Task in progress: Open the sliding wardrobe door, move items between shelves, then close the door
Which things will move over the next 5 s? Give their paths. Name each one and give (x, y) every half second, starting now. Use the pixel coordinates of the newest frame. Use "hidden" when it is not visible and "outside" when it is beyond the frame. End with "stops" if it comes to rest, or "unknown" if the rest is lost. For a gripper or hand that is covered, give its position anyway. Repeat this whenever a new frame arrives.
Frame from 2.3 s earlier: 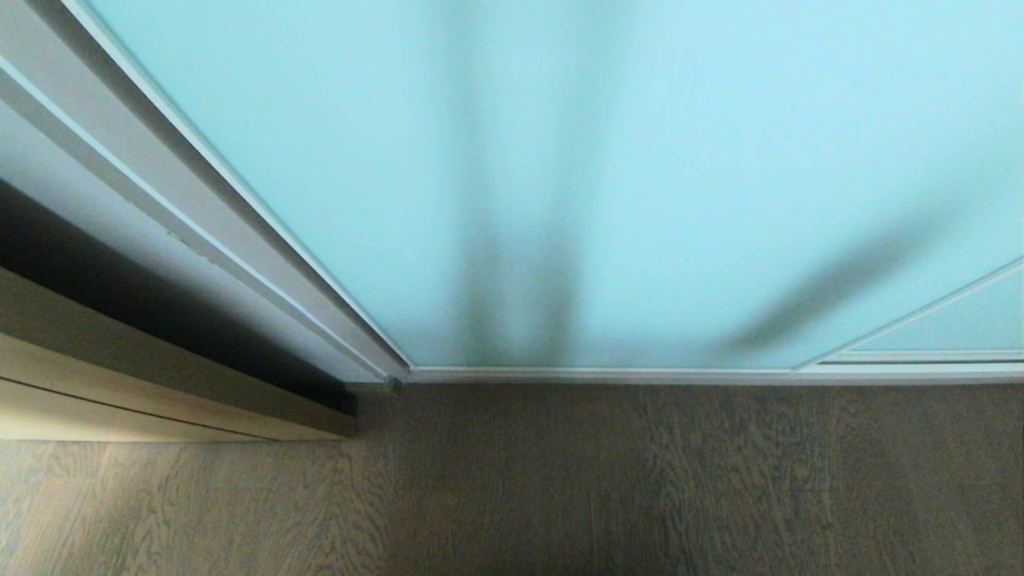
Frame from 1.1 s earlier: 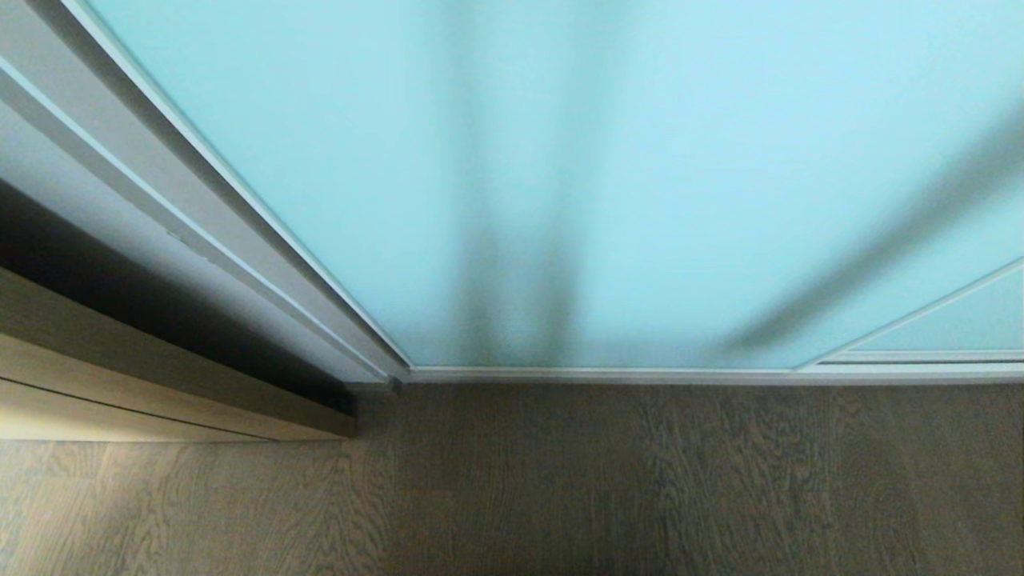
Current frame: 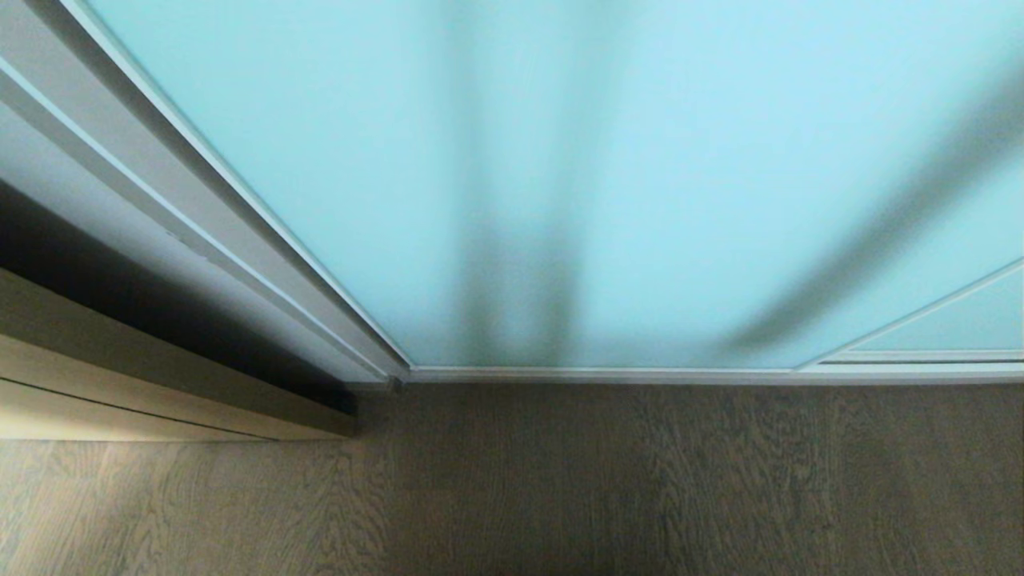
pale blue sliding wardrobe door: (605, 165) (605, 165) (605, 165) (605, 165) (605, 165) (606, 165) (621, 166) (645, 169) (666, 172) stops

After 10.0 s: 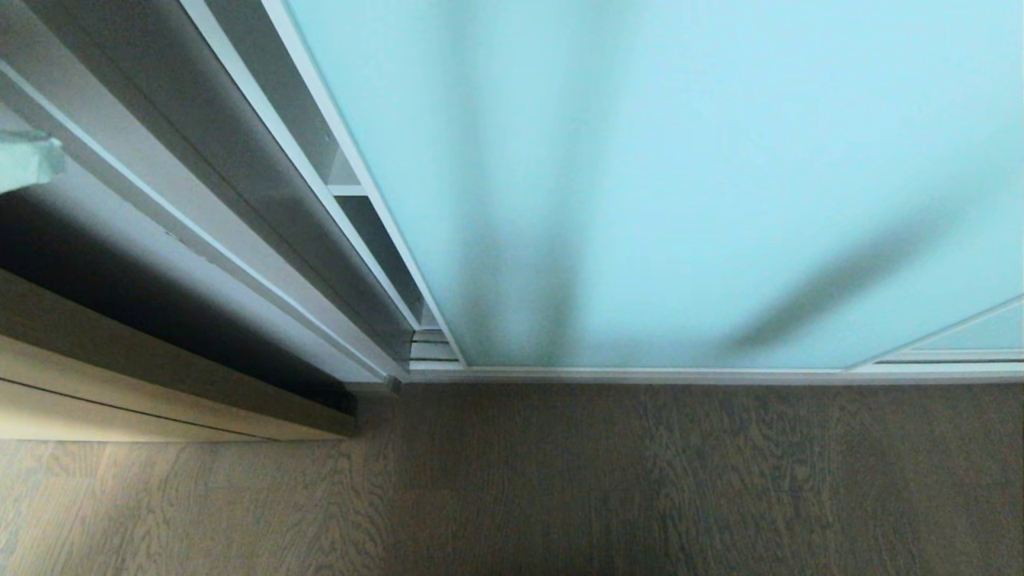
pale blue sliding wardrobe door: (672, 173) (672, 173) (672, 173) (672, 173) (678, 173) (701, 175) (741, 181) (781, 186) (843, 203) (900, 233) (922, 277)
robot's left gripper: outside (60, 59) (121, 15) (237, 11) (281, 8) (319, 13) (416, 46) (536, 98) (646, 135) (637, 105) (500, 30)

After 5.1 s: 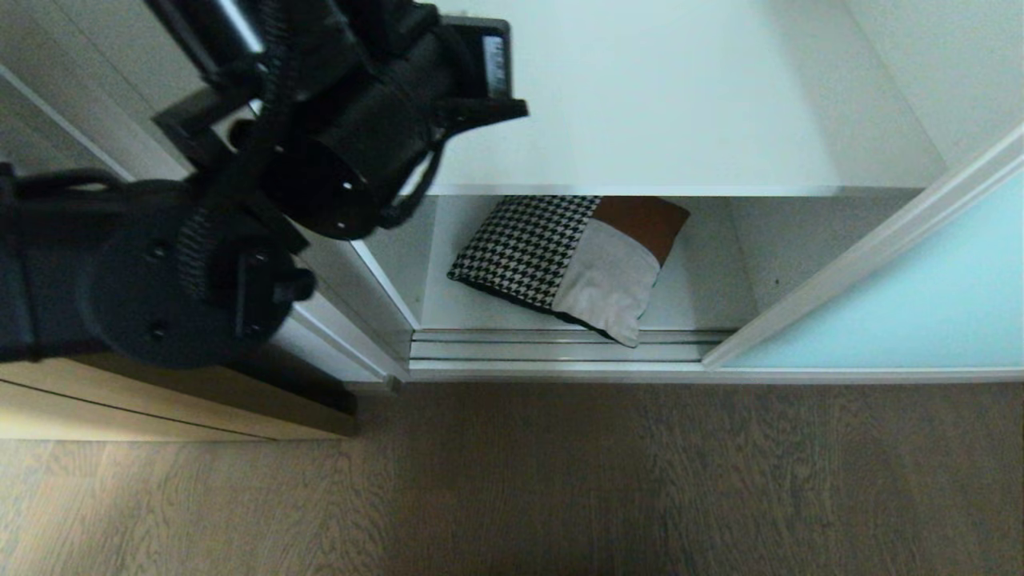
pale blue sliding wardrobe door: (925, 283) (939, 302) (948, 325) (957, 335) (963, 338) (965, 339) (964, 339) (963, 338) stops
robot's left gripper: (463, 18) (178, 110) outside outside outside outside outside stops

